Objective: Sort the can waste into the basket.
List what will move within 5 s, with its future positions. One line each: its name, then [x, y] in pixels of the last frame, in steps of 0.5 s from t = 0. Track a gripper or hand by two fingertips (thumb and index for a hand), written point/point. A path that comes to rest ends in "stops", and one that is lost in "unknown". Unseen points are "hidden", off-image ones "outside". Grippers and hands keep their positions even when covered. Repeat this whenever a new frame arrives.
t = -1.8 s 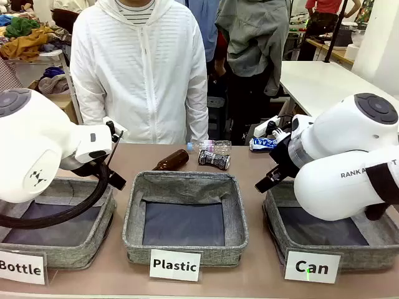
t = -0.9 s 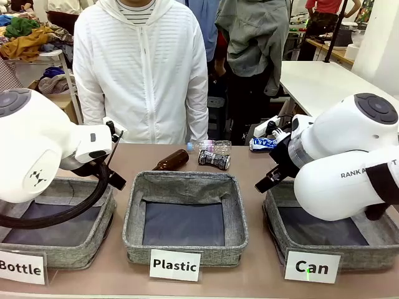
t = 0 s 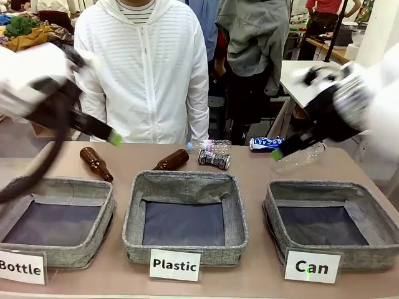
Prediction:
brown glass bottle: [96, 164] [96, 164] [96, 164] [96, 164] [88, 147] [70, 149] [55, 190] [39, 230] [39, 235] [41, 233] [36, 237]
hand on the left: outside outside outside [107, 166]/[92, 173] [98, 145]/[83, 156] [79, 143]/[62, 156] [63, 178]/[48, 192] [48, 213]/[33, 229] [70, 172]/[60, 182] [99, 126]/[95, 131] [118, 140]/[117, 148]
robot's left gripper: [125, 149]/[104, 140] [25, 119]/[11, 125] outside outside outside outside outside outside outside outside outside
robot's right gripper: [293, 150]/[269, 161] [368, 152]/[358, 134] outside outside [395, 169]/[385, 143] [309, 132]/[288, 131] [310, 131]/[288, 132] [294, 126]/[274, 131] [271, 107]/[262, 124] [264, 117]/[262, 134] [264, 118]/[261, 135]

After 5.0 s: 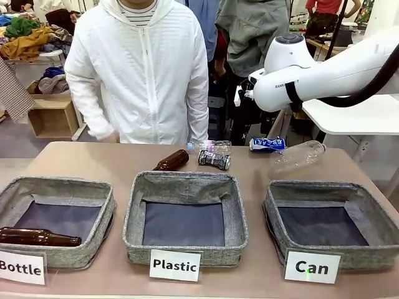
blue and white can: [267, 145] [267, 145] [267, 145] [267, 144] [267, 143] [269, 130] [283, 109] [335, 138] [345, 171] [324, 201] [309, 219]
small plastic bottle with blue cap and pink label: [209, 148] [209, 148] [209, 148] [209, 148] [209, 148] [209, 148] [209, 148] [209, 147] [209, 132] [203, 156] [199, 186]
hand on the right: outside outside outside outside outside [187, 139]/[196, 142] [192, 141]/[204, 146] [196, 144]/[205, 148] [198, 129]/[203, 132] [190, 150]/[195, 159] [181, 164]/[190, 176]
robot's left gripper: outside outside/[5, 171] outside/[1, 168] stops
robot's right gripper: [264, 118]/[261, 135] [264, 125]/[263, 141] [266, 131]/[267, 146] [263, 134]/[263, 148] [262, 140]/[263, 150] [262, 135]/[262, 142] [269, 104]/[272, 112] [316, 129]/[325, 138] [329, 168]/[347, 186] [324, 168]/[342, 186] [317, 155]/[327, 171]

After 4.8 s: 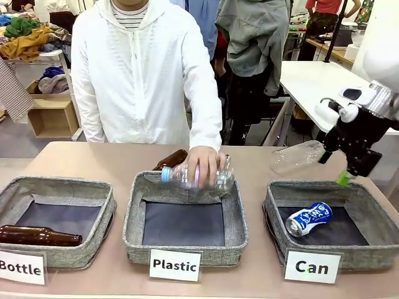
small plastic bottle with blue cap and pink label: [199, 177] [200, 200] [201, 223] [200, 228] stops
hand on the left: outside outside outside outside outside outside outside [119, 133]/[119, 143] [142, 108]/[140, 117] [168, 146]/[165, 154] [174, 164]/[170, 171]
hand on the right: [183, 168]/[190, 182] [178, 158]/[190, 167] [173, 148]/[191, 152] [177, 111]/[189, 114] outside outside outside outside outside outside outside
robot's right gripper: [323, 165]/[342, 185] [311, 132]/[312, 134] [311, 108]/[310, 90] [304, 104]/[302, 86] [307, 105]/[306, 86] [307, 105]/[305, 86] [305, 107]/[303, 89] [261, 121]/[253, 122] [237, 129]/[234, 144] [245, 121]/[241, 136] [334, 110]/[333, 120]

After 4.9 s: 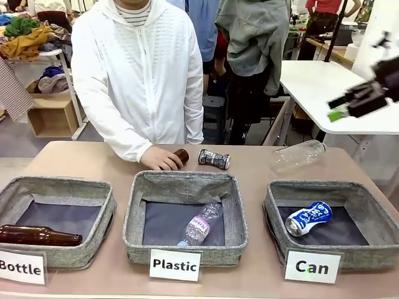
brown glass bottle: [170, 162] [136, 163] [102, 164] [68, 177] [52, 199] [54, 210] [52, 215] [49, 221] stops
hand on the left: [181, 164]/[176, 171] [146, 160]/[142, 172] [111, 156]/[108, 173] [80, 166]/[73, 188] [72, 191]/[54, 212] [74, 195]/[51, 211] [87, 163]/[74, 173] [103, 122]/[102, 128] outside outside outside
robot's left gripper: outside/[1, 168] outside/[1, 168] outside/[1, 168] outside outside outside outside outside outside stops
robot's right gripper: [321, 106]/[320, 116] [366, 127]/[363, 133] [360, 128]/[354, 133] [310, 108]/[301, 120] [251, 105]/[245, 123] [224, 113]/[221, 132] [219, 125]/[217, 144] [217, 135]/[214, 153] [217, 145]/[213, 161] [219, 155]/[214, 170] [223, 155]/[217, 171]

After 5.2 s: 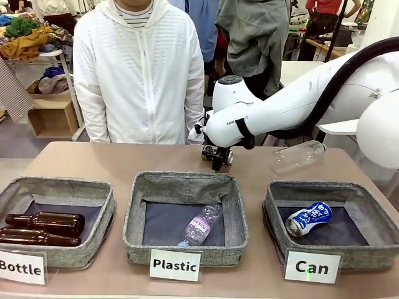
blue and white can: [309, 219] [309, 219] [309, 219] [309, 219] [309, 219] [309, 219] [309, 219] [306, 217] [302, 216] [298, 214] [298, 214]
crushed black can: [217, 155] [217, 156] [217, 156] [248, 126] [315, 104] [360, 122] [358, 134] [353, 164] [347, 199] [342, 234] [342, 234]
large clear plastic bottle: [298, 156] [298, 156] [298, 156] [298, 156] [298, 156] [297, 157] [297, 157] [270, 154] [237, 151] [204, 147] [191, 179]
hand on the right: outside outside [190, 145]/[195, 148] [214, 138]/[220, 141] [247, 136]/[255, 138] [274, 146]/[301, 149] [284, 148]/[308, 157] [257, 149]/[279, 154] [223, 150]/[243, 148] [189, 151]/[207, 143] [176, 163]/[196, 163]
robot's right gripper: [225, 156]/[218, 172] [226, 158]/[218, 172] [224, 162]/[222, 166] [234, 145]/[233, 147] [307, 129]/[307, 129] [378, 149]/[378, 149] [362, 145]/[369, 162] [364, 142]/[373, 162] [360, 140]/[368, 158] [342, 136]/[349, 130] [362, 122]/[381, 94]

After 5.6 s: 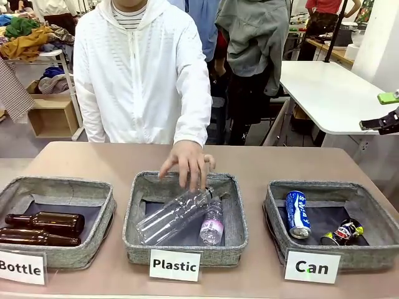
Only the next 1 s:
hand on the right: [160, 177]/[183, 187] [188, 111]/[194, 113] [187, 144]/[193, 145]

